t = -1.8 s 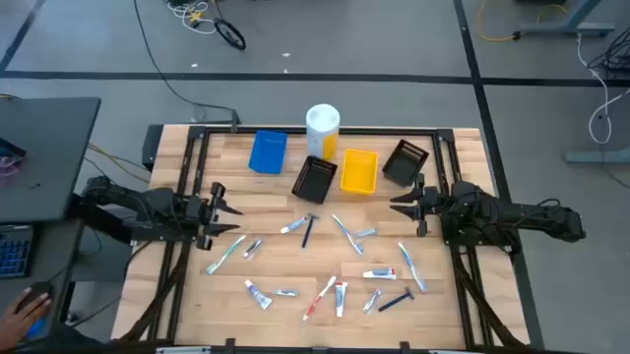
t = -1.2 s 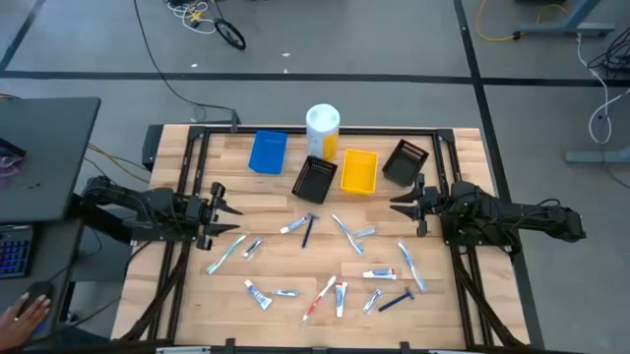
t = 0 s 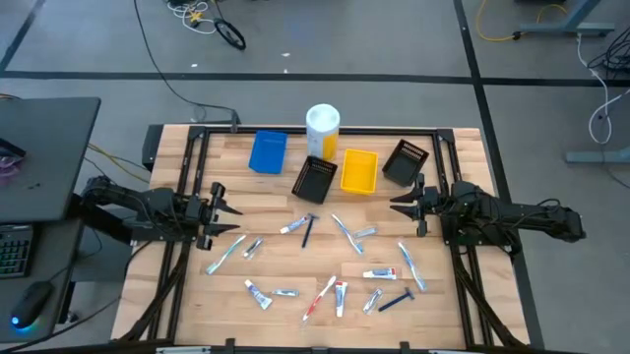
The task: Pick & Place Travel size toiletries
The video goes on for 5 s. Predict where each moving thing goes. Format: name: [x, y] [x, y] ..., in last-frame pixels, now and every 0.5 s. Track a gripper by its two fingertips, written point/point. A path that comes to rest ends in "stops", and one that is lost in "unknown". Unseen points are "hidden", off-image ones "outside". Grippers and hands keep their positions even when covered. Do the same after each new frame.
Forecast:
robot's left gripper: [242, 214]/[240, 226] [242, 214]/[240, 226] [242, 214]/[240, 226] [242, 214]/[240, 226] [243, 214]/[240, 226] [242, 214]/[240, 226] [243, 214]/[240, 226] [242, 214]/[240, 226] [243, 206]/[242, 218] [240, 194]/[241, 205] [236, 178]/[239, 188]
robot's right gripper: [390, 206]/[390, 200] [390, 206]/[390, 200] [390, 206]/[390, 200] [390, 206]/[390, 200] [390, 206]/[390, 200] [390, 206]/[390, 200] [390, 206]/[390, 200] [390, 206]/[390, 200] [391, 204]/[391, 199] [408, 173]/[409, 167] [405, 163]/[408, 159]

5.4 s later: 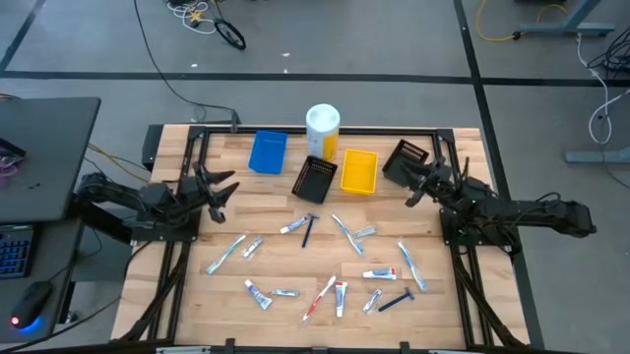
teal wrapped toothbrush: [226, 254] [226, 254] [226, 254] [226, 254] [226, 254] [226, 254] [227, 253] [228, 252] [229, 251] [243, 234] hidden
robot's left gripper: [235, 172]/[239, 182] [237, 167]/[242, 178] [237, 163]/[244, 174] [246, 173]/[251, 184] [263, 193]/[267, 204] [256, 221]/[260, 230] [230, 246]/[237, 254] [227, 246]/[233, 255] [236, 246]/[237, 247] [248, 227]/[249, 228] [265, 168]/[266, 169]
robot's right gripper: [399, 165]/[402, 161] [402, 159]/[405, 154] [384, 165]/[387, 155] [352, 167]/[356, 158] stops

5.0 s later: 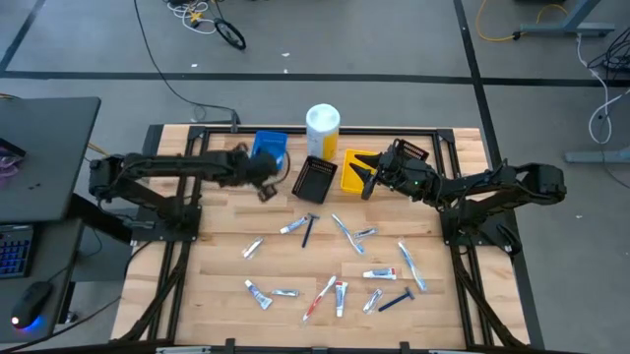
robot's left gripper: [265, 168]/[266, 169] [277, 137]/[278, 138] [272, 144]/[274, 146] [269, 142]/[274, 146] [276, 142]/[282, 148] [276, 157]/[282, 163] [263, 204]/[268, 210] [253, 234]/[258, 240] [254, 239]/[258, 245] [254, 236]/[256, 240] [271, 211]/[273, 214]
robot's right gripper: [350, 164]/[355, 156] [350, 164]/[355, 156] [350, 164]/[355, 157] [350, 164]/[355, 157] [348, 168]/[353, 161] [348, 169]/[353, 161] [348, 175]/[352, 167] [349, 184]/[354, 177] stops

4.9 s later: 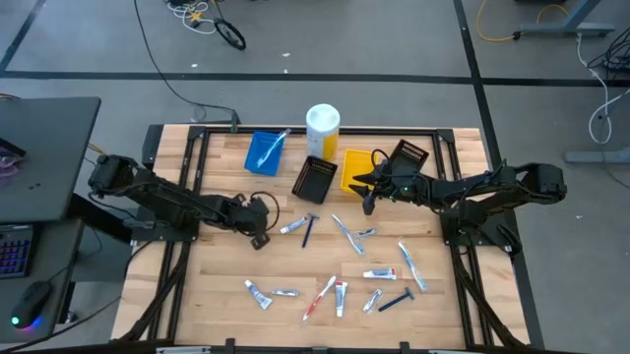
silver nail clipper: hidden [297, 179] [302, 172] hidden [310, 183] stops
robot's left gripper: [263, 219]/[265, 222] [300, 175]/[301, 179] [306, 169]/[308, 172] [309, 173]/[312, 178] [306, 166]/[310, 174] [291, 154]/[296, 161] [293, 171]/[298, 178] [283, 216]/[286, 223] [282, 223]/[284, 231] [282, 222]/[284, 230] [285, 227]/[288, 235]
robot's right gripper: [349, 186]/[353, 178] [349, 186]/[353, 178] [349, 183]/[354, 176] [349, 185]/[353, 177] [346, 193]/[349, 185] [335, 211]/[336, 202] [334, 241]/[334, 231] [334, 244]/[334, 234] [333, 243]/[334, 233] stops

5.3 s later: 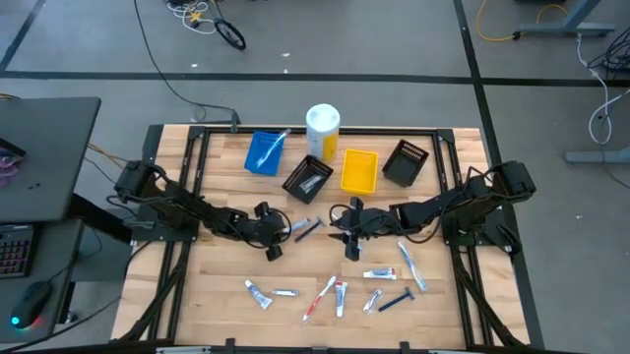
small toothpaste tube: [296, 226] [310, 226] [314, 224] [314, 224] [332, 202] [355, 180] [369, 171] [361, 173] [354, 174] stops
robot's left gripper: [287, 229]/[288, 233] [303, 226]/[304, 230] [307, 224]/[308, 228] [307, 222]/[308, 228] [306, 214]/[308, 221] [305, 208]/[308, 217] [305, 207]/[308, 215] [305, 206]/[308, 215] [305, 203]/[308, 211] stops
robot's right gripper: [329, 235]/[330, 225] [327, 229]/[329, 220] [324, 226]/[326, 218] [325, 223]/[326, 222] [330, 221]/[330, 221] [370, 164]/[370, 164] [371, 172]/[371, 171] [372, 171]/[375, 169] [353, 223]/[354, 219] [382, 291]/[380, 286] [396, 302]/[394, 296]

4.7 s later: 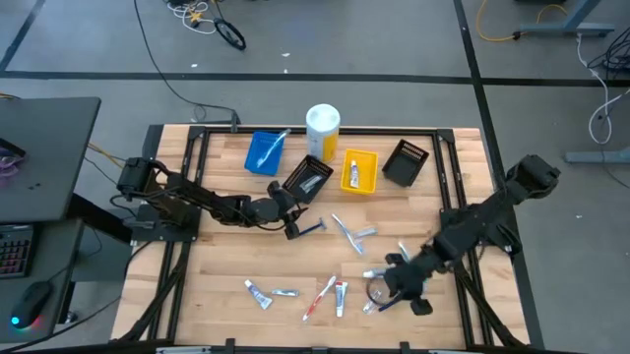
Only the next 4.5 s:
robot's right gripper: [393, 301]/[390, 296] [399, 304]/[397, 299] [395, 298]/[393, 293] [392, 294]/[391, 292] [381, 236]/[381, 234] [412, 161]/[415, 160] [405, 157]/[408, 157] [407, 159]/[411, 159] [394, 159]/[399, 158] [364, 181]/[367, 176]

